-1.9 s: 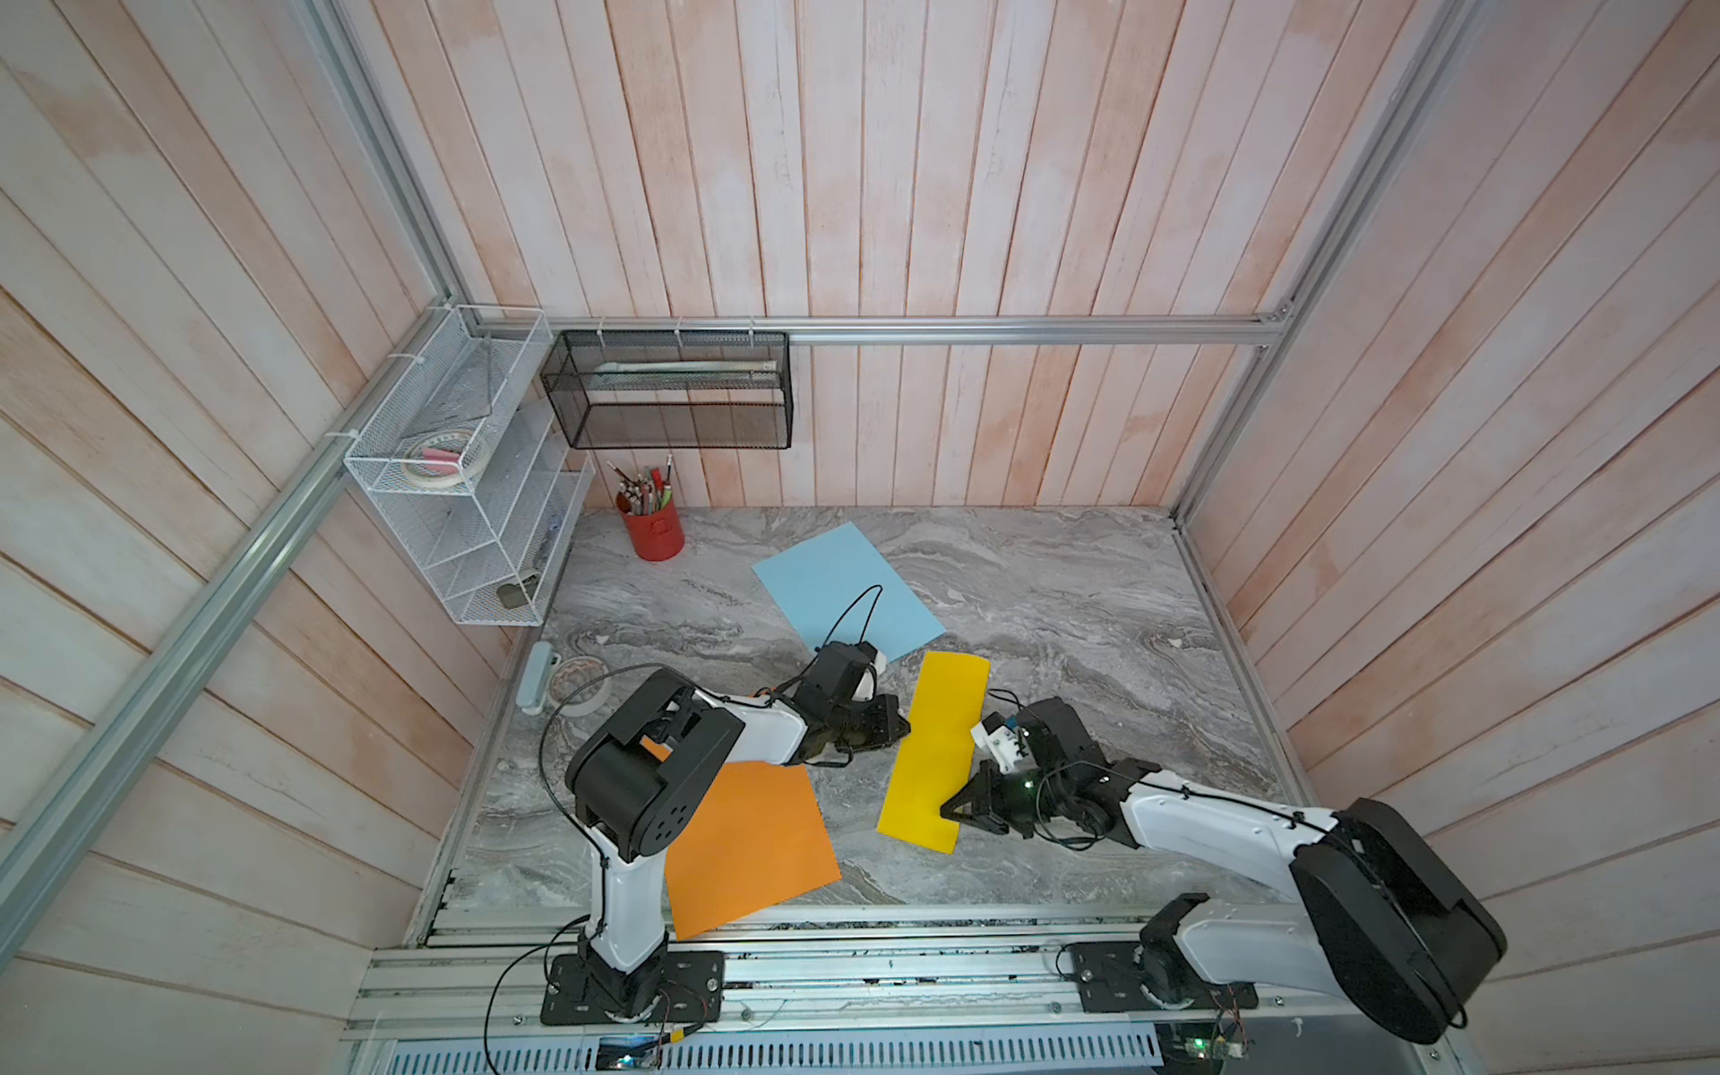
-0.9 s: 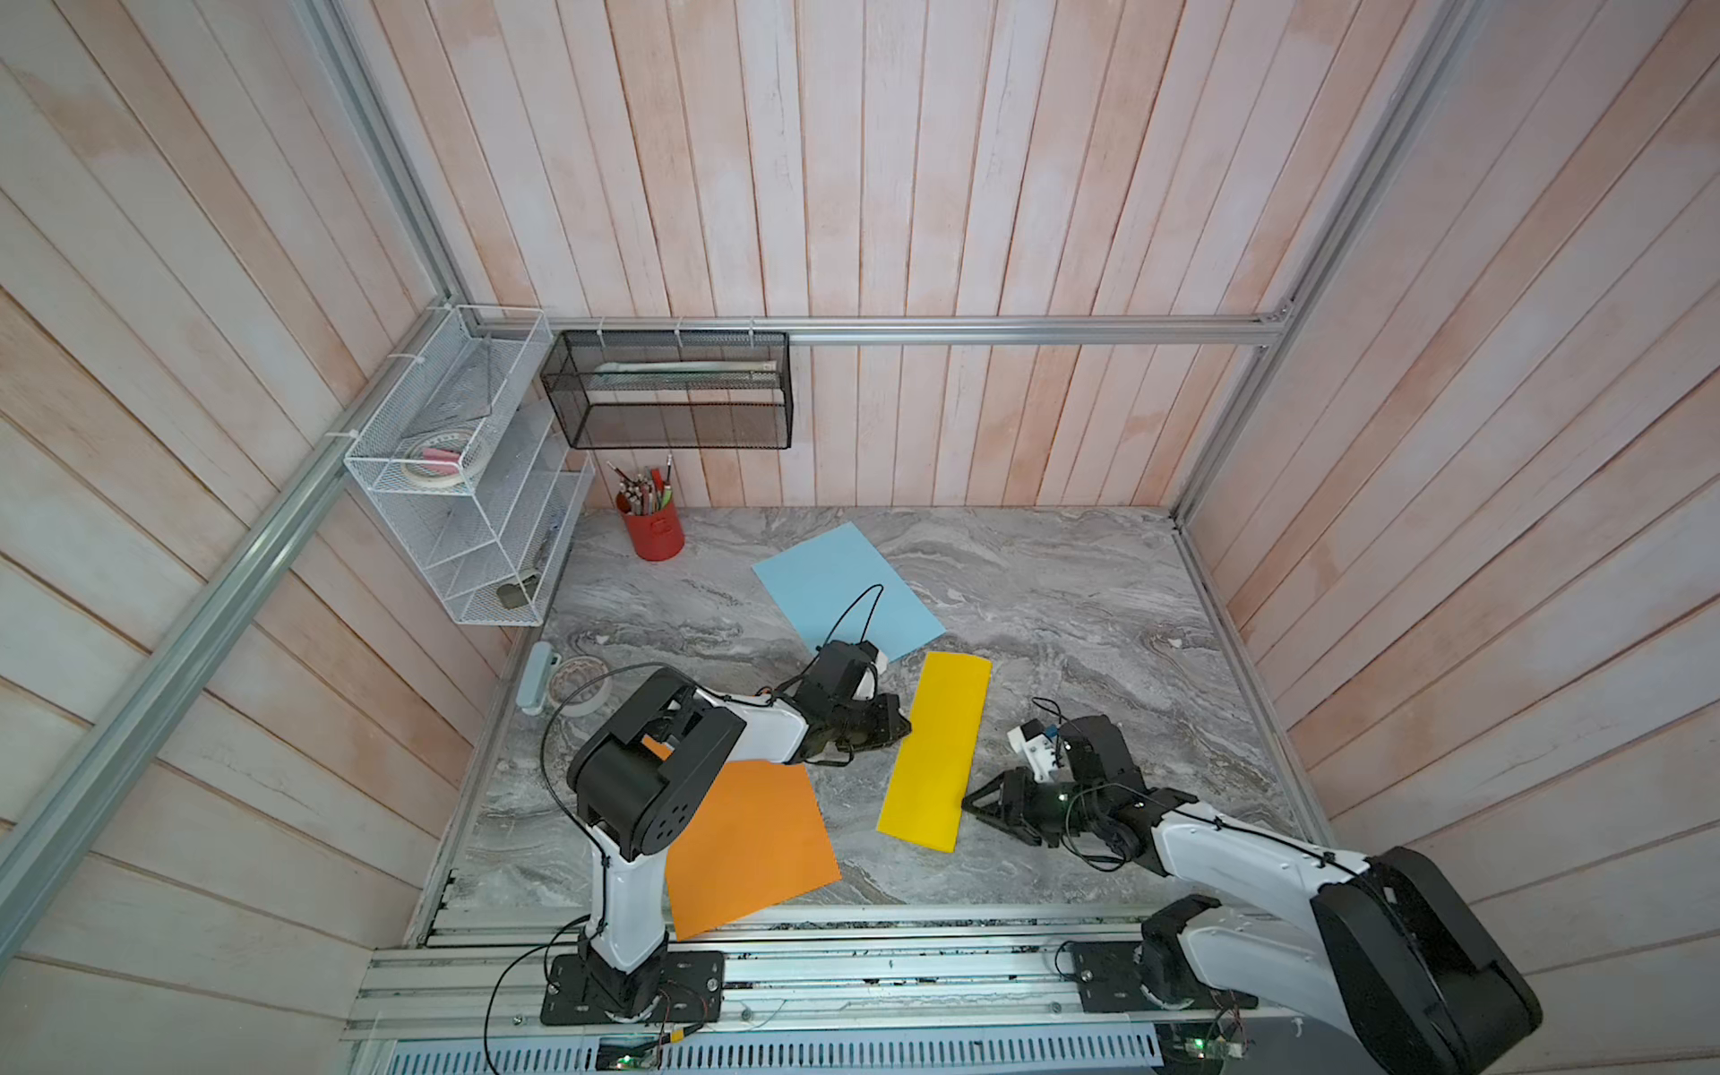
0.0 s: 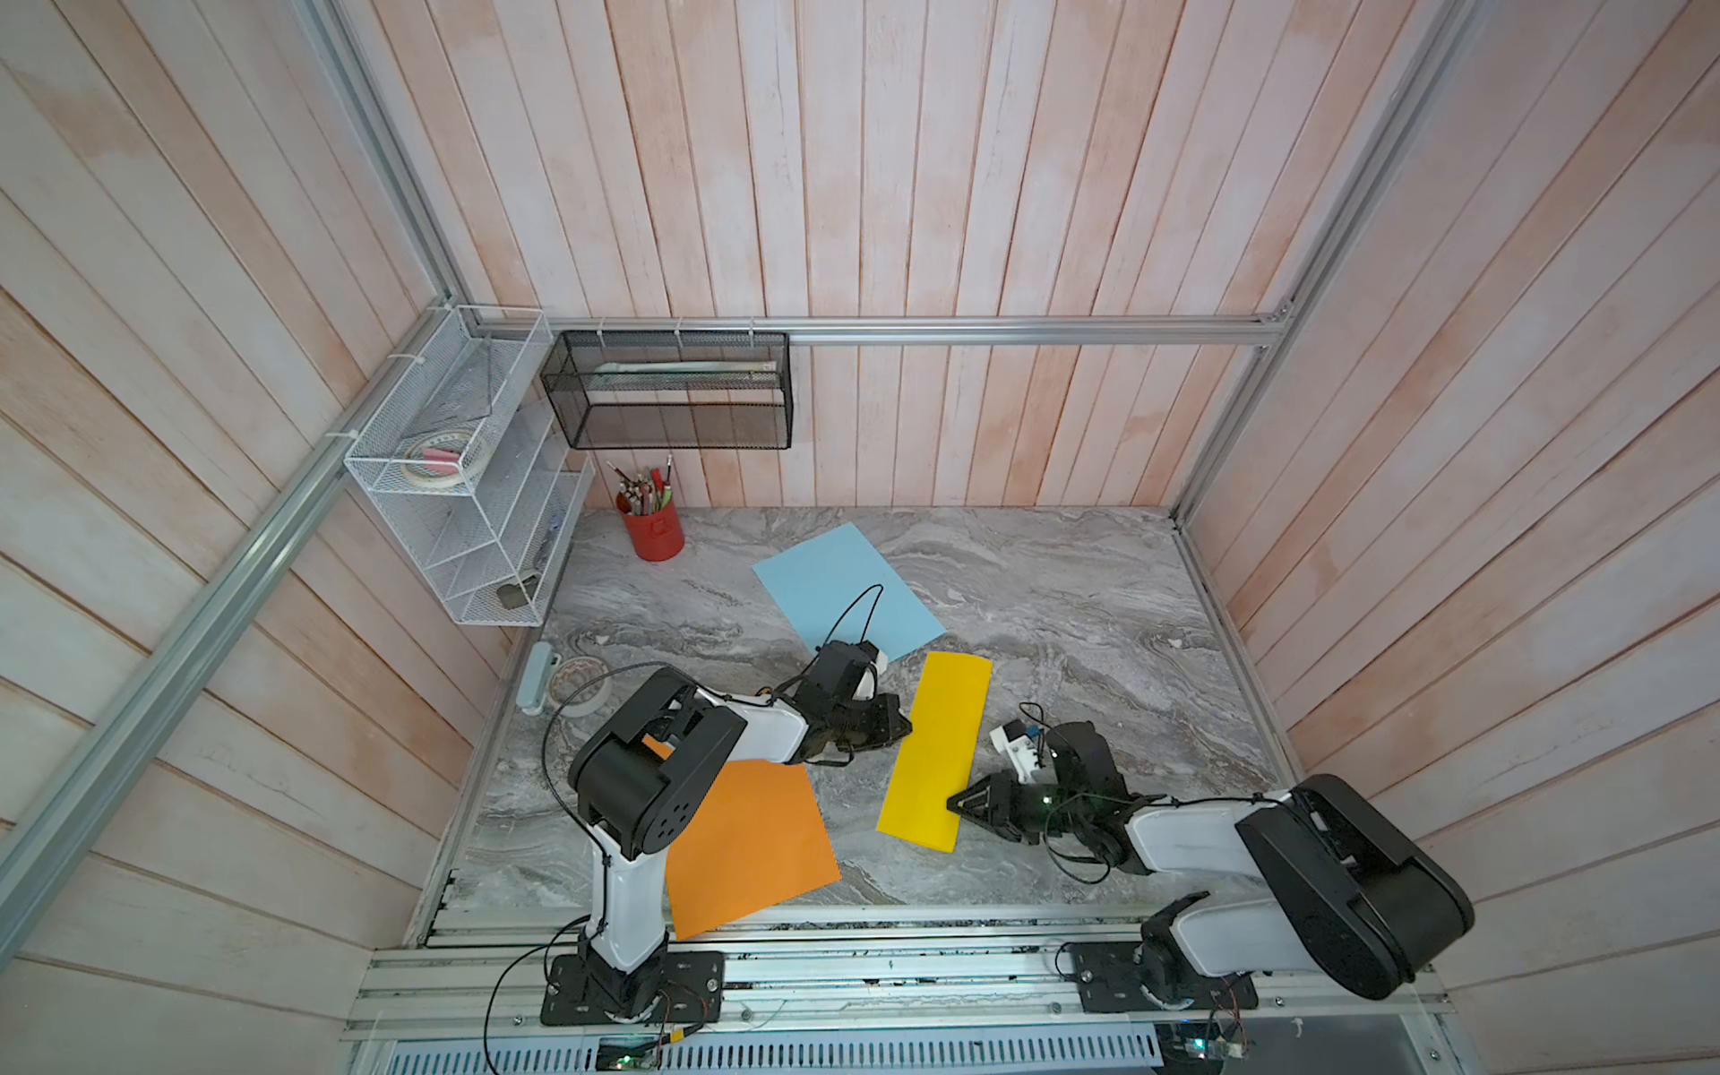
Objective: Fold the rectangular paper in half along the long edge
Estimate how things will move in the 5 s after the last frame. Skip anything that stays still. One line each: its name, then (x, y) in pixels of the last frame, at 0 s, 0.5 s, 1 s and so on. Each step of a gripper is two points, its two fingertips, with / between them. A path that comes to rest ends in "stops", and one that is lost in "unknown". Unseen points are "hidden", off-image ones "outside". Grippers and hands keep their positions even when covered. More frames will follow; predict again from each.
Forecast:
robot's left gripper: (909, 728)/(910, 728) (909, 729)/(910, 729) (910, 728)/(910, 728) (893, 687)/(896, 687) (927, 735)/(927, 735) (920, 749)/(920, 749) stops
robot's right gripper: (950, 804)/(958, 810) (954, 808)/(954, 808) (951, 780)/(953, 781) (950, 784)/(950, 784) (944, 783)/(946, 784) (955, 760)/(962, 764) (947, 730)/(947, 730) (972, 744)/(972, 744) (948, 724)/(948, 724) (986, 775)/(986, 775) (955, 792)/(955, 792)

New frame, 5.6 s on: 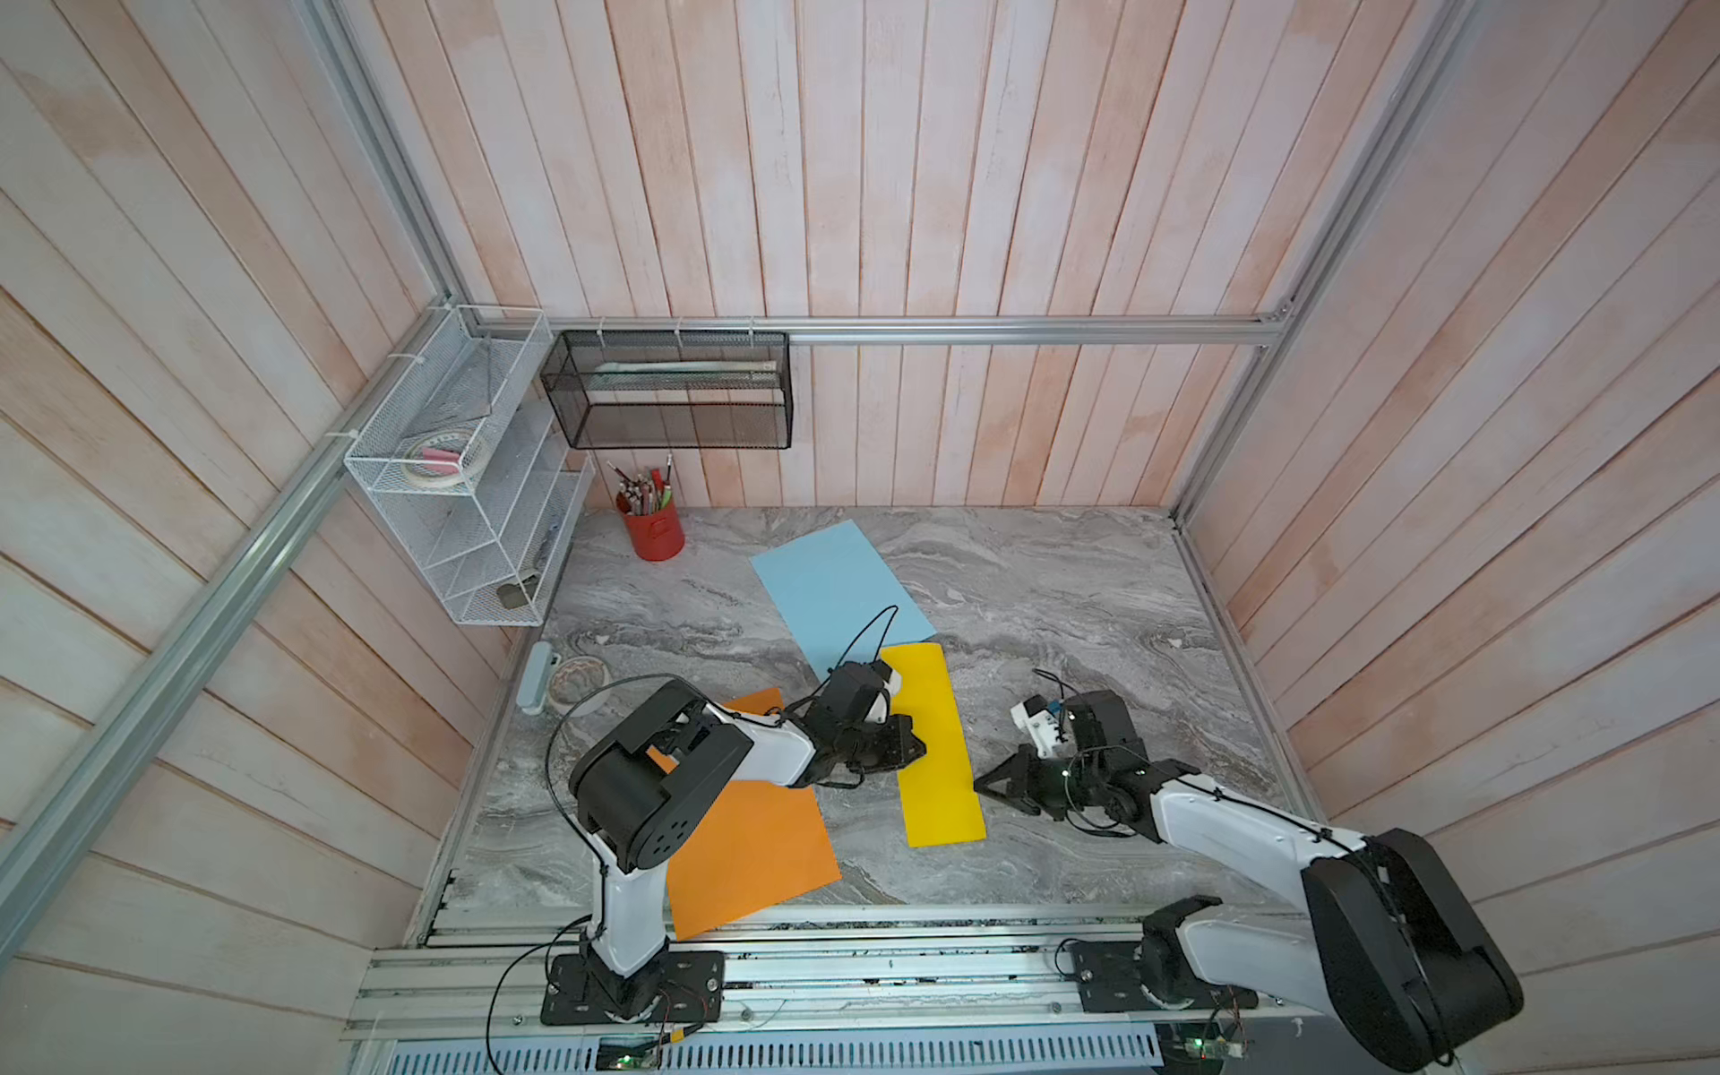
yellow paper: (930, 742) (930, 742) (932, 742) (933, 744) (933, 744) (933, 744) (933, 747) (933, 747) (933, 747) (997, 669) (1059, 665)
robot's left gripper: (924, 750)/(924, 750) (924, 750)/(924, 750) (924, 750)/(924, 750) (927, 750)/(927, 750) (927, 750)/(927, 750) (927, 750)/(927, 750) (926, 751)/(927, 750) (926, 750)/(927, 750) (927, 751)/(927, 751) (897, 639)/(927, 635) (805, 625)/(821, 617)
robot's right gripper: (977, 786)/(977, 786) (987, 829)/(987, 829) (973, 710)/(973, 710) (943, 683)/(943, 683) (985, 693)/(985, 693) (960, 658)/(960, 658) (1011, 666)/(1011, 666) (967, 709)/(975, 717) (946, 740)/(946, 740) (1010, 667)/(1010, 667) (1069, 656)/(1077, 663)

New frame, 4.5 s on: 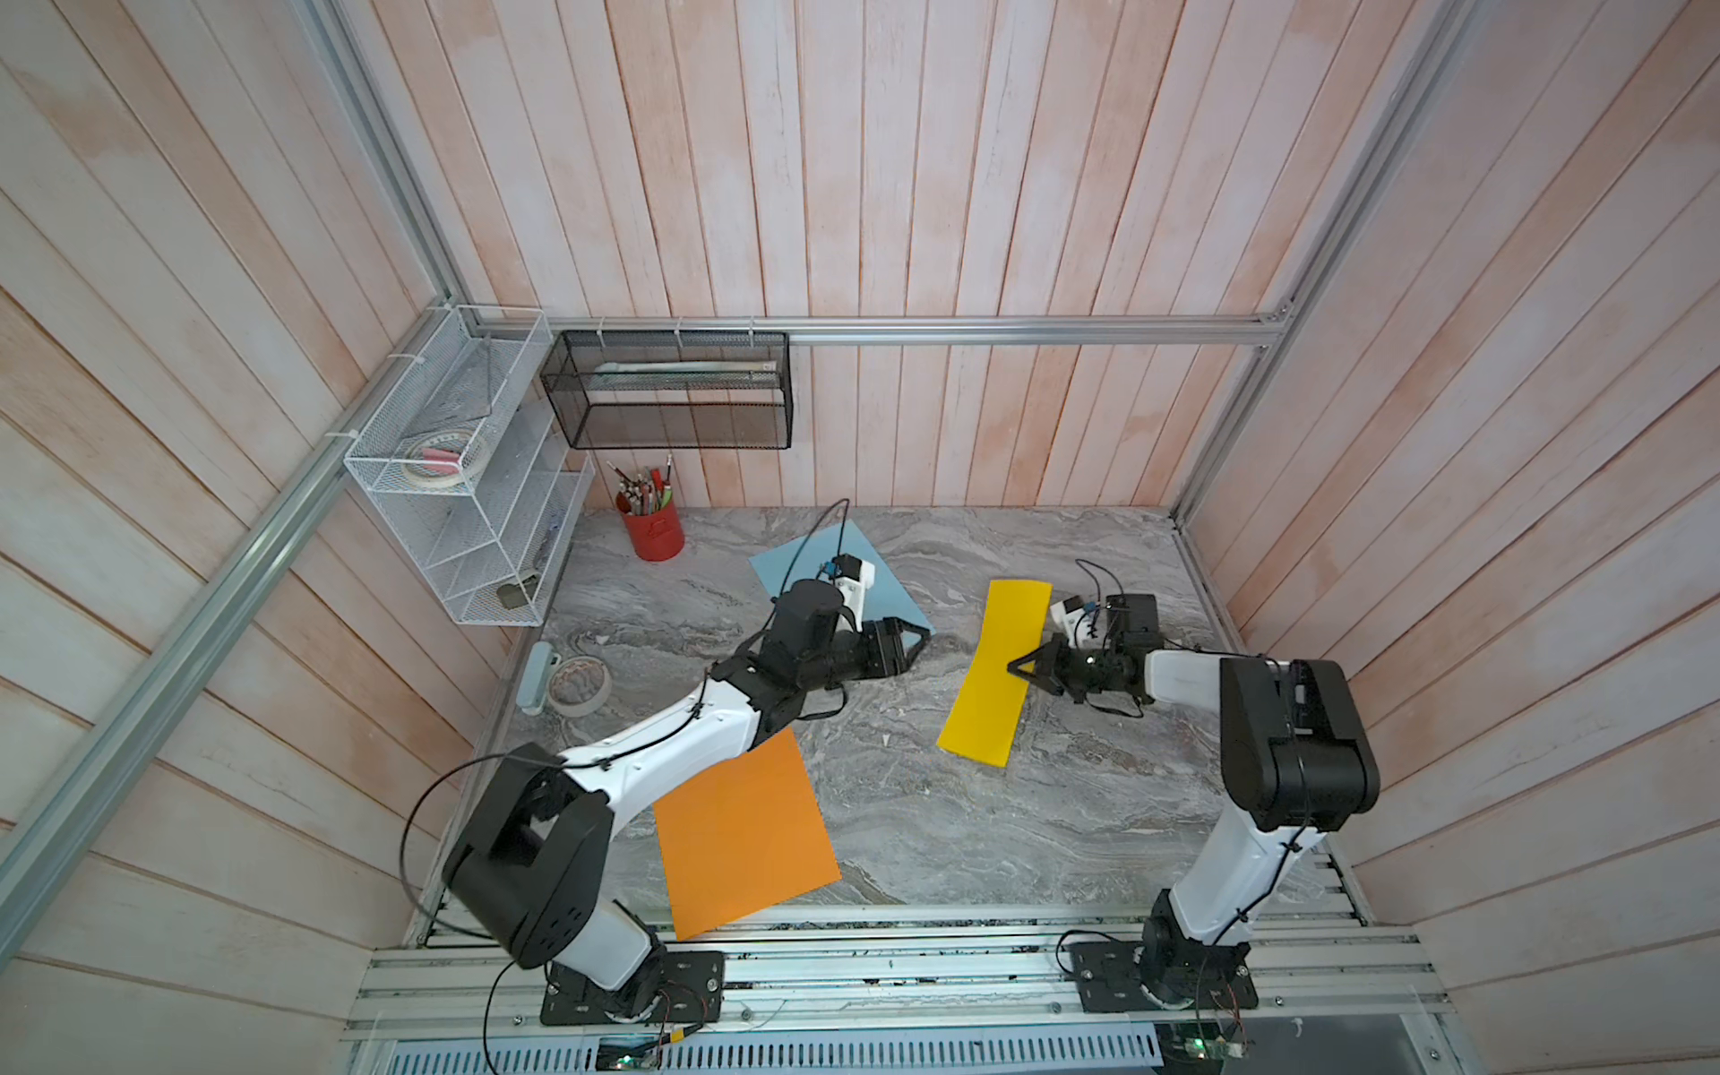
yellow paper: (997, 669) (1059, 665) (1084, 670) stops
light blue paper: (841, 599) (841, 599) (841, 599) (841, 599) (843, 601) (867, 646) (898, 721) (906, 747) stops
robot's left gripper: (897, 639)/(927, 635) (805, 625)/(821, 617) (855, 589)/(855, 589) (877, 592)/(877, 592) (886, 623)/(886, 623) (903, 673)/(903, 673) (945, 791)/(945, 791) (919, 722)/(919, 722) (911, 730)/(911, 730) (907, 746)/(907, 746) (912, 748)/(912, 748)
robot's right gripper: (1010, 667)/(1010, 667) (1069, 656)/(1077, 663) (1114, 663)/(1130, 676) (1108, 690)/(1125, 704) (1106, 678)/(1122, 692) (1105, 672)/(1121, 685) (1041, 678)/(1057, 688) (989, 720)/(1005, 728) (974, 728)/(990, 735) (967, 721)/(983, 728) (952, 718)/(968, 723)

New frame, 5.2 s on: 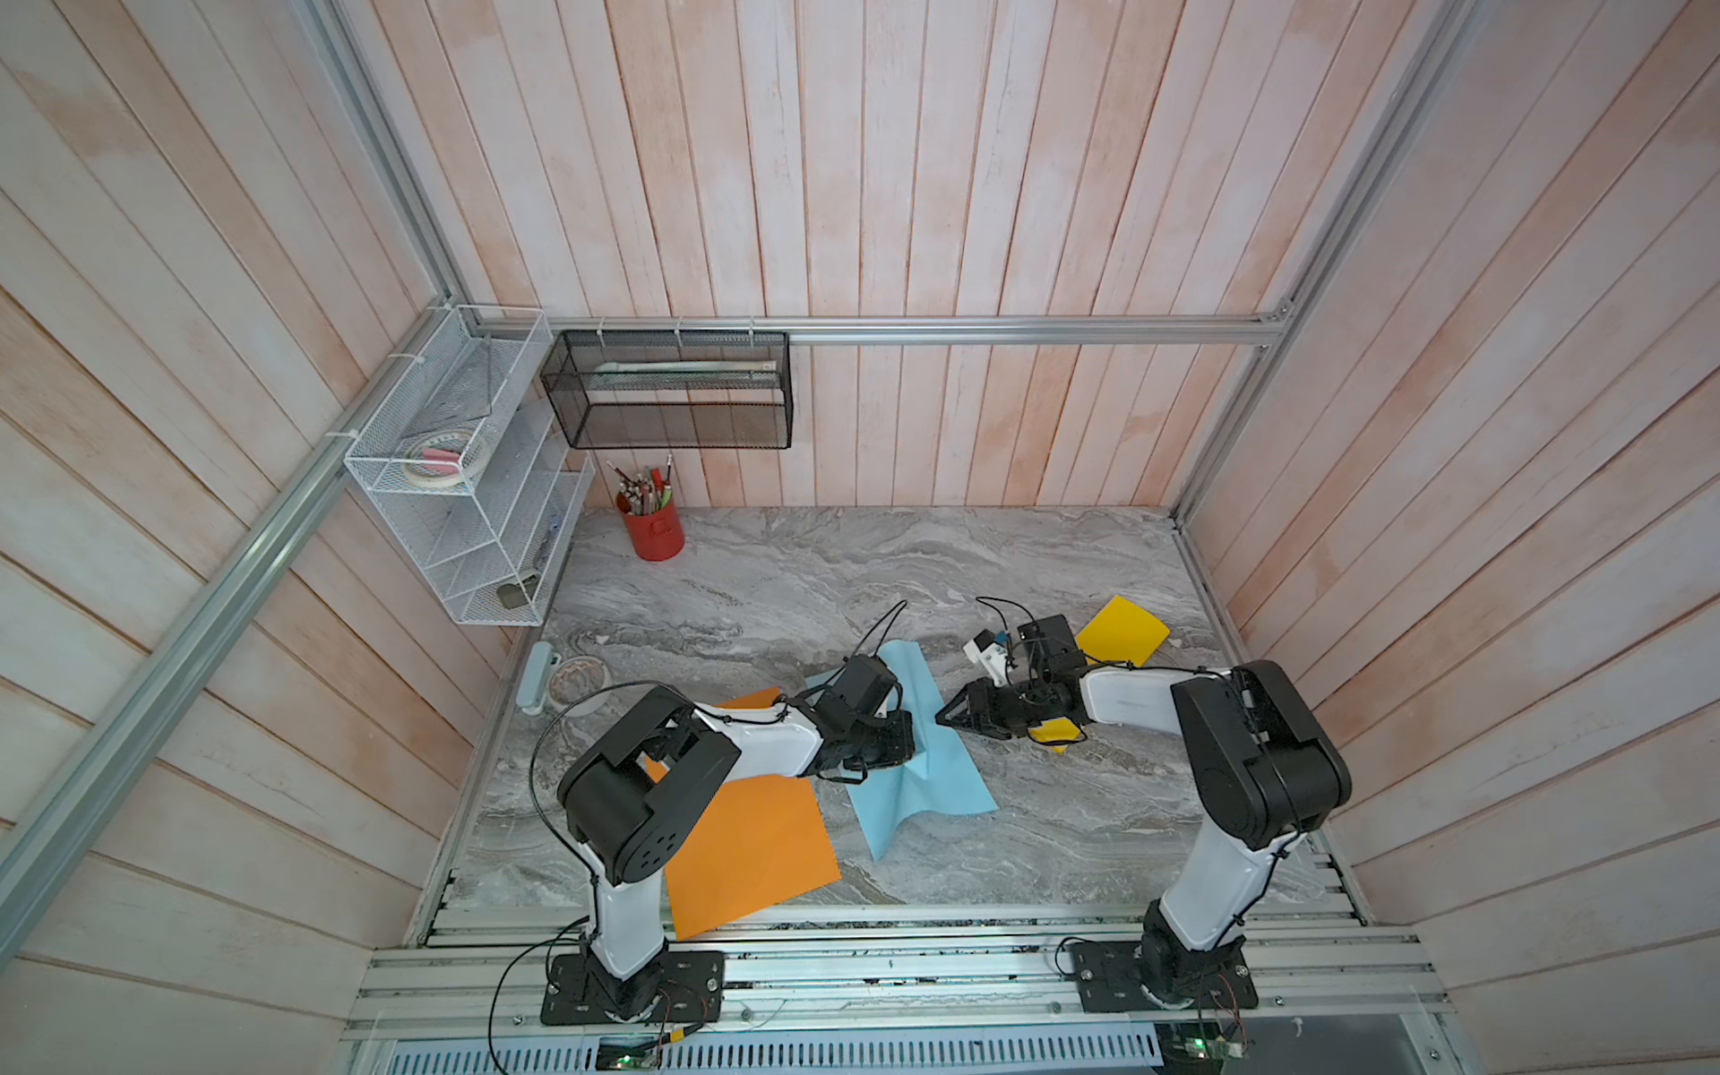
light blue paper: (906, 744) (914, 744) (914, 744) (914, 744) (916, 744) (925, 738) (934, 721) (929, 735) stops
robot's left gripper: (912, 748)/(912, 748) (913, 748)/(913, 748) (913, 748)/(914, 748) (914, 748)/(914, 748) (916, 748)/(917, 748) (891, 724)/(891, 724) (867, 724)/(867, 724) (868, 735)/(868, 735) (865, 754)/(865, 754) (875, 755)/(875, 755) (879, 755)/(879, 755)
robot's right gripper: (937, 720)/(952, 725) (957, 744)/(971, 751) (965, 756)/(979, 764) (960, 717)/(964, 719) (969, 724)/(969, 724) (973, 724)/(973, 724) (988, 704)/(988, 704) (981, 717)/(981, 717) (980, 718)/(980, 718) (979, 710)/(979, 710) (957, 694)/(957, 694)

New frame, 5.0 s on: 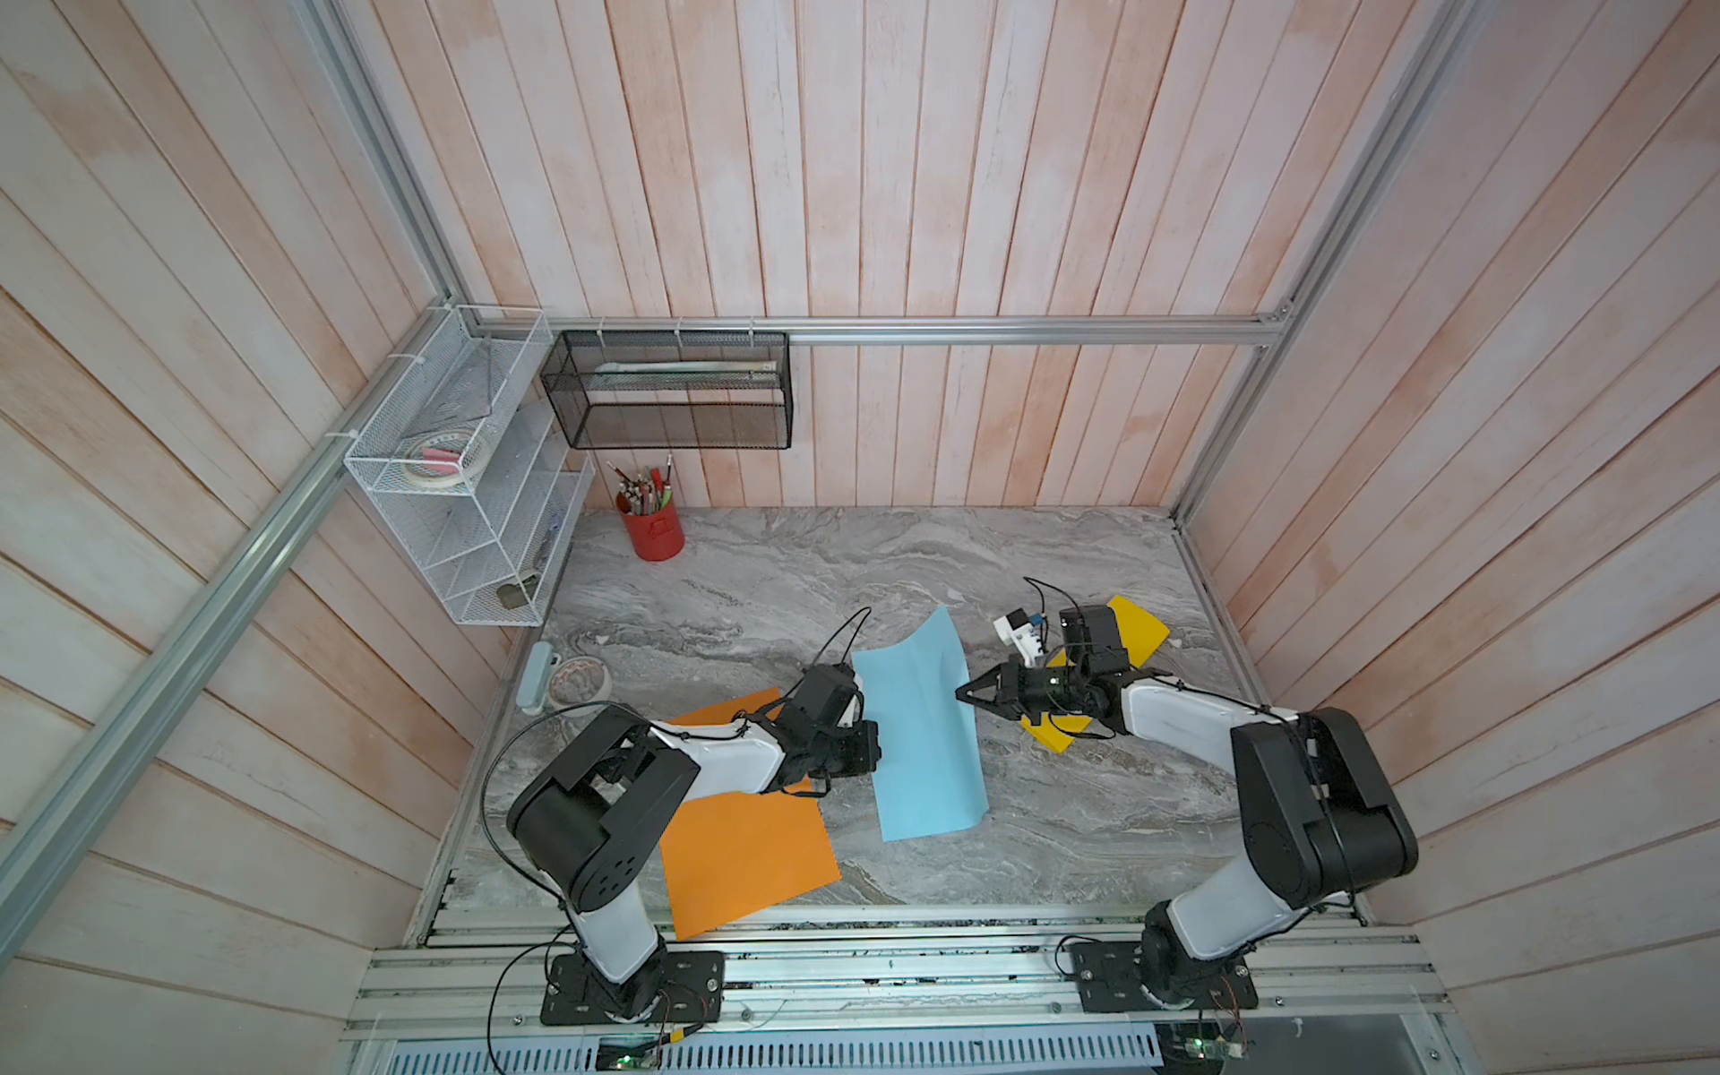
robot's right gripper: (957, 694)/(957, 694) (912, 703)/(912, 703) (895, 722)/(895, 722) (884, 716)/(884, 716) (882, 715)/(882, 715) (877, 715)/(887, 719) (880, 720)/(891, 725) (884, 728)/(894, 731) stops

